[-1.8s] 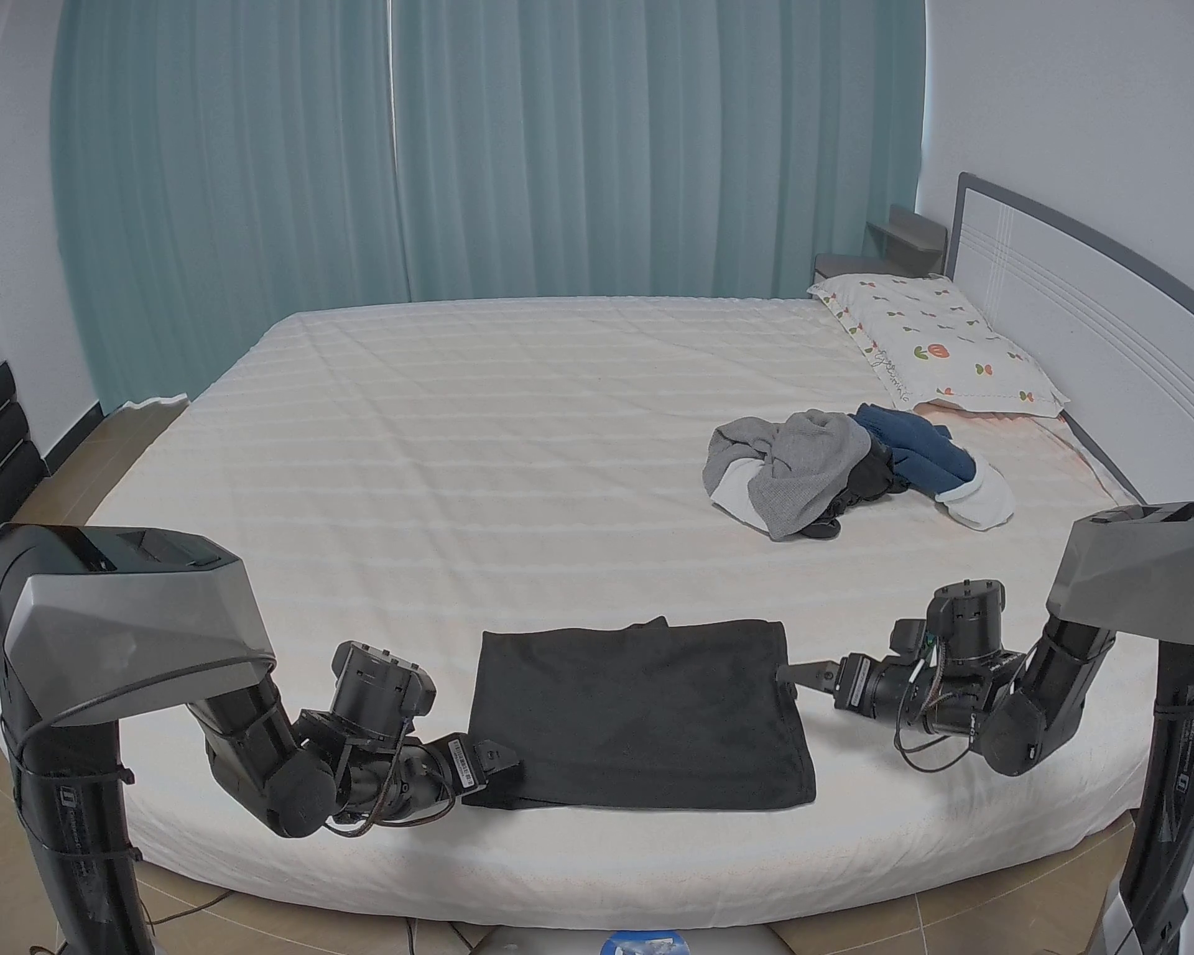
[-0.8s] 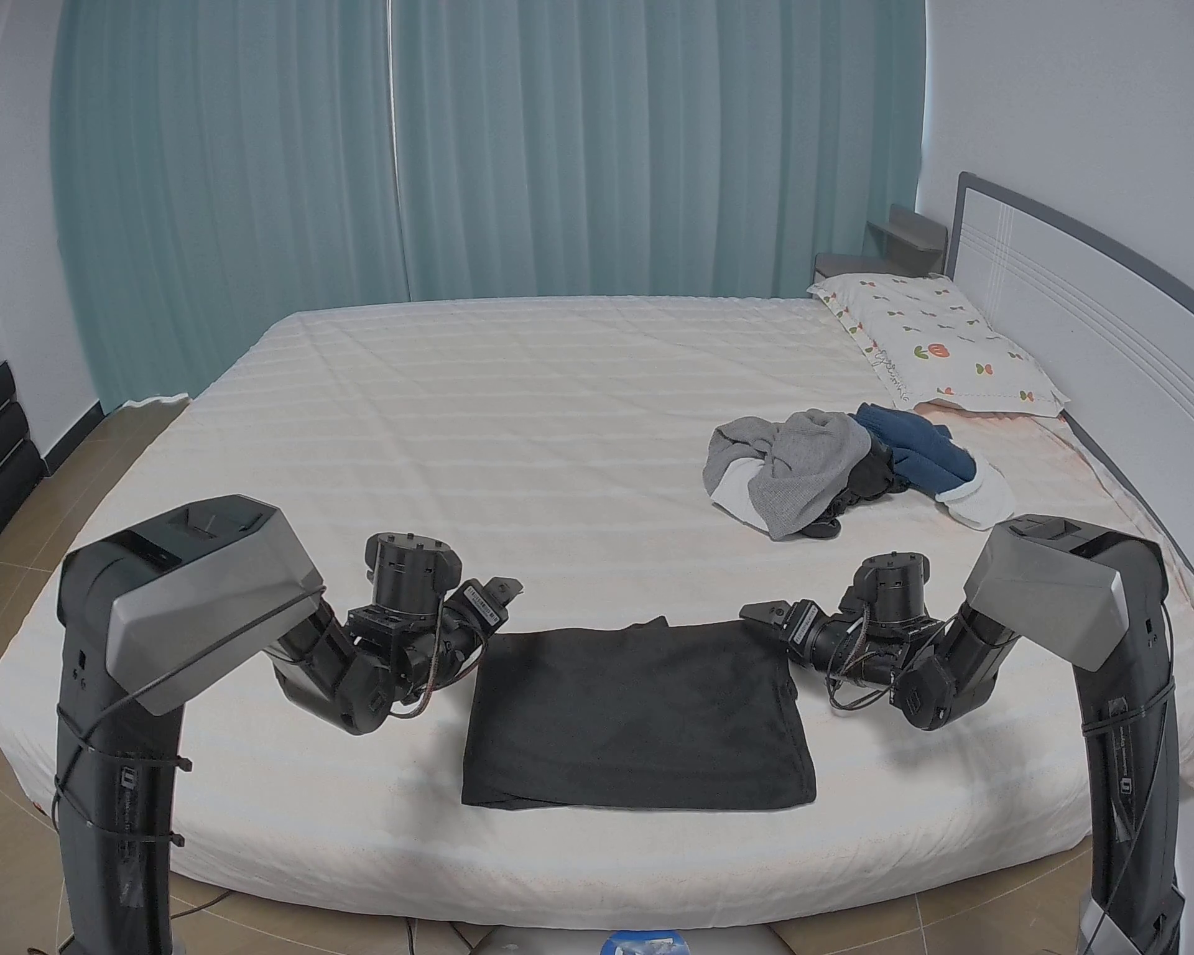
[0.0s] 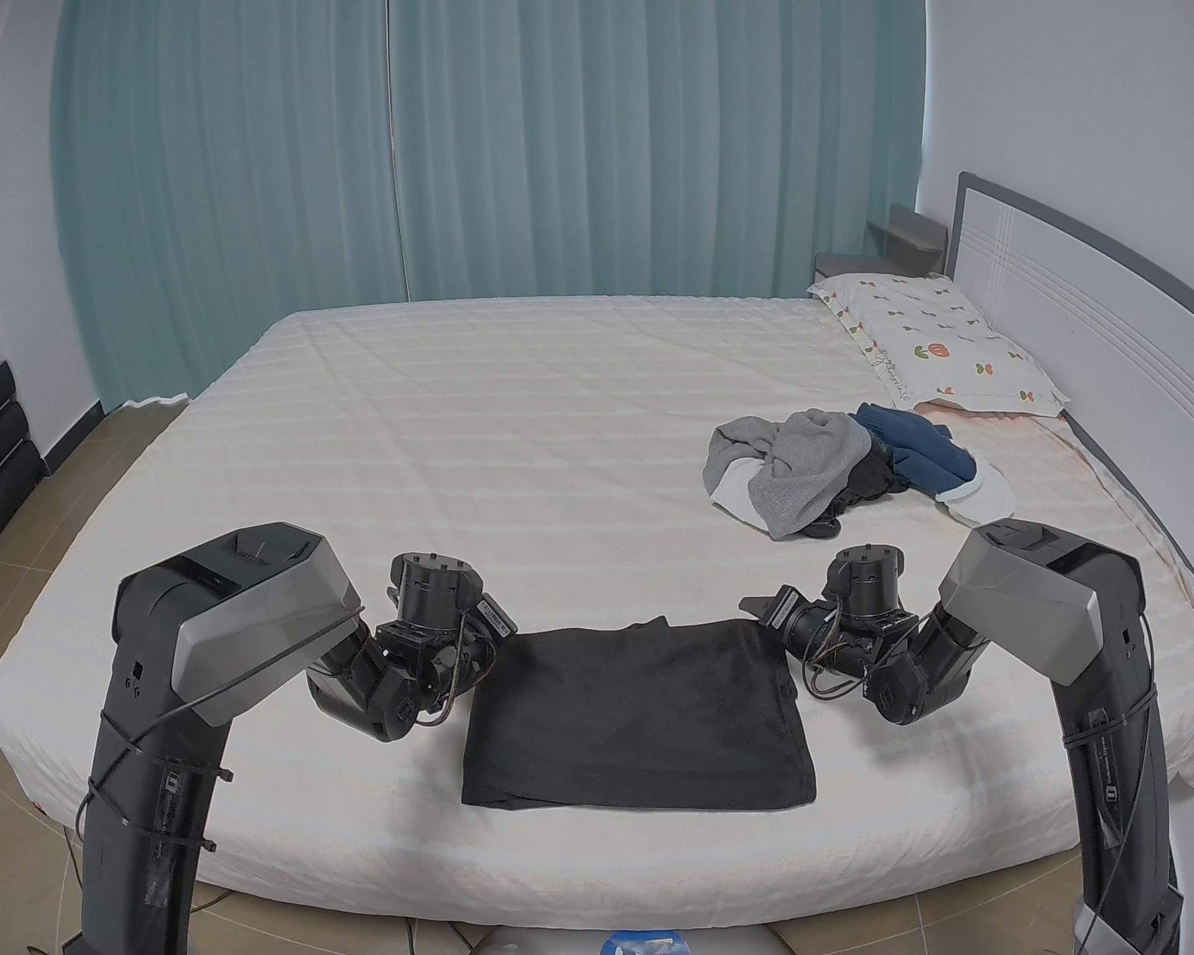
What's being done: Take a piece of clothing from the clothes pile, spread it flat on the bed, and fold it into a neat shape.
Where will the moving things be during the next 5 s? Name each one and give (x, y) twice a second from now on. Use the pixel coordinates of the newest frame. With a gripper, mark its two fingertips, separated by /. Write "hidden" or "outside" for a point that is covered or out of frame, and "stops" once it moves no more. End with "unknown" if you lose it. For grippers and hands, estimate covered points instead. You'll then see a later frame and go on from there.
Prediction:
robot's left gripper: (486, 631)/(497, 621) (481, 626)/(484, 623) (480, 629)/(483, 626) (479, 630)/(483, 627) (477, 632)/(485, 625) (443, 652)/(498, 602) (433, 653)/(490, 601) (456, 679)/(523, 647) (471, 702)/(539, 673) (494, 699)/(508, 692) (480, 690)/(484, 688)
robot's right gripper: (746, 594)/(771, 617) (767, 597)/(769, 599) (780, 593)/(782, 596) (785, 597)/(788, 599) (772, 595)/(793, 615) (793, 582)/(837, 627) (850, 620)/(895, 671) (866, 635)/(894, 693) (869, 666)/(893, 727) (869, 672)/(893, 733) (866, 678)/(891, 738)

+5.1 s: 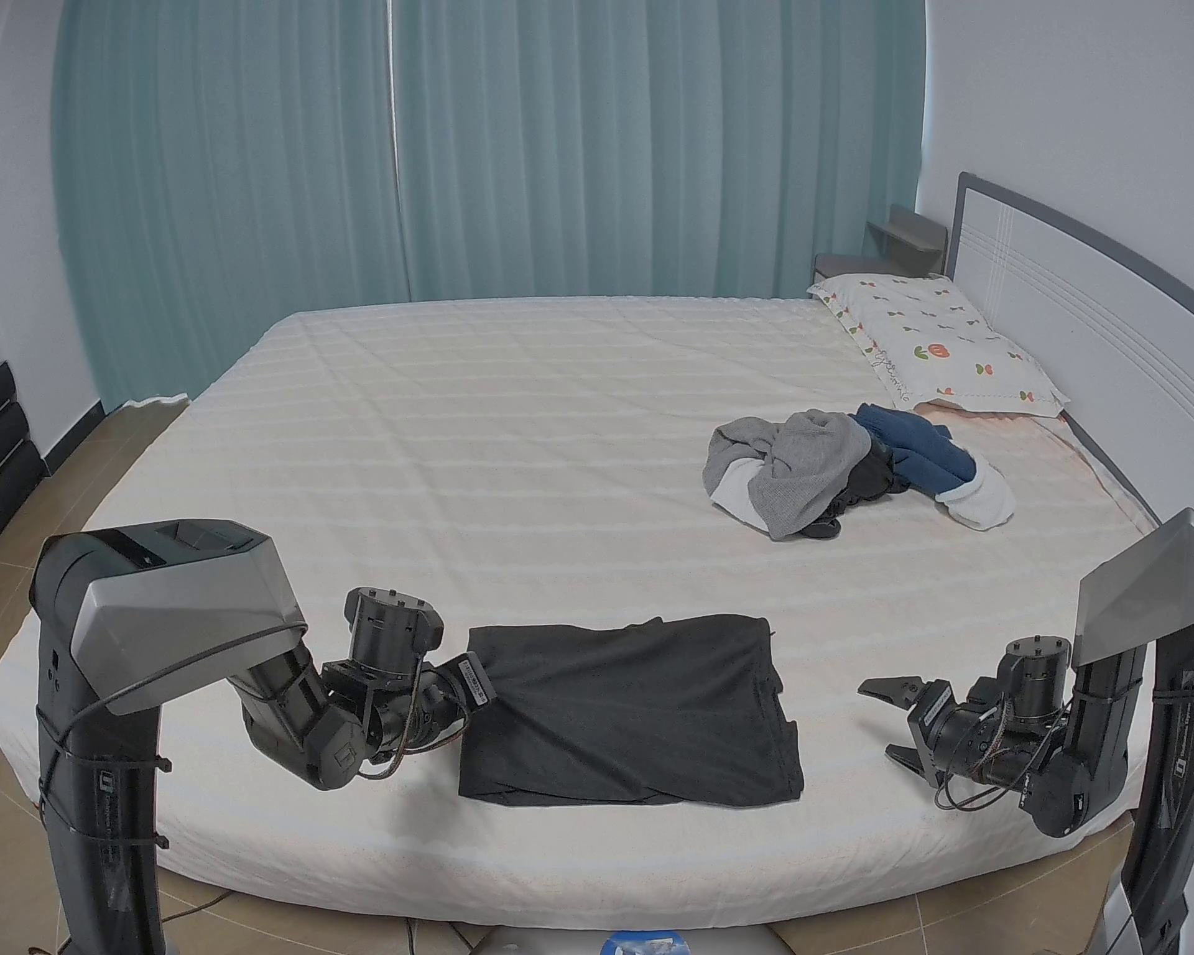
black folded garment: (627, 714) (619, 716) (608, 718) (602, 723) (596, 729) stops
robot's left gripper: (474, 685)/(478, 683) (463, 697)/(467, 694) (449, 694)/(453, 691) (441, 703)/(446, 701) (434, 705)/(438, 702) (434, 708)/(438, 705) (433, 716)/(443, 709) (387, 713)/(455, 668) (328, 660)/(396, 608) (246, 621)/(320, 569) (129, 636)/(206, 597)
robot's right gripper: (866, 679)/(891, 739) (864, 685)/(890, 745) (863, 687)/(889, 746) (863, 687)/(889, 746) (863, 687)/(889, 746) (863, 687)/(889, 746) (863, 687)/(889, 746) (880, 670)/(907, 728) (972, 628)/(1006, 683) (1061, 665)/(1102, 689) (1117, 783)/(1167, 756)

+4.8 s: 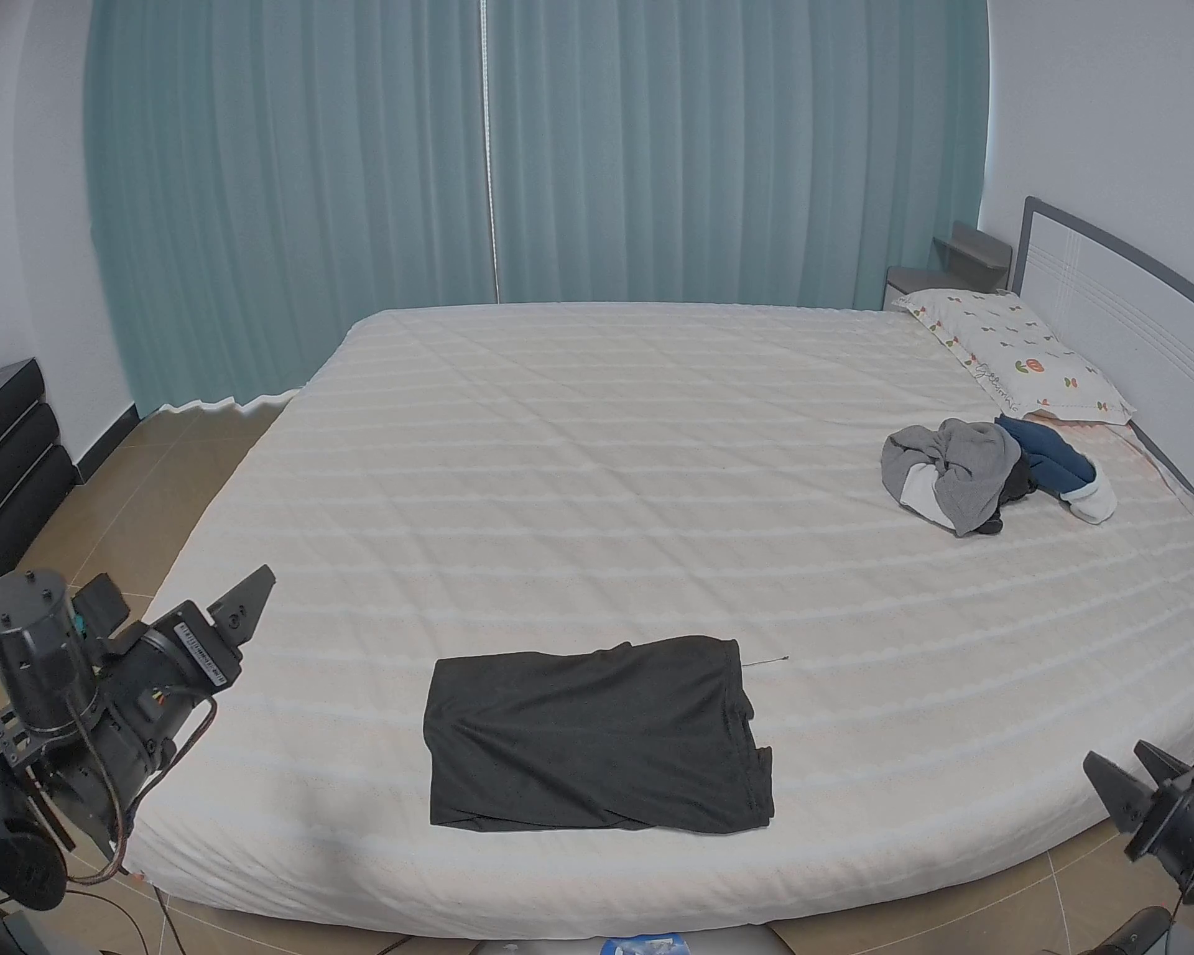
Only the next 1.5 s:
robot's left gripper: (189, 623)/(266, 577) (45, 682)/(124, 667) outside/(25, 735) outside/(46, 779)
robot's right gripper: (1097, 744)/(1142, 737) (1146, 791)/outside (1144, 808)/outside (1104, 827)/(1172, 763)

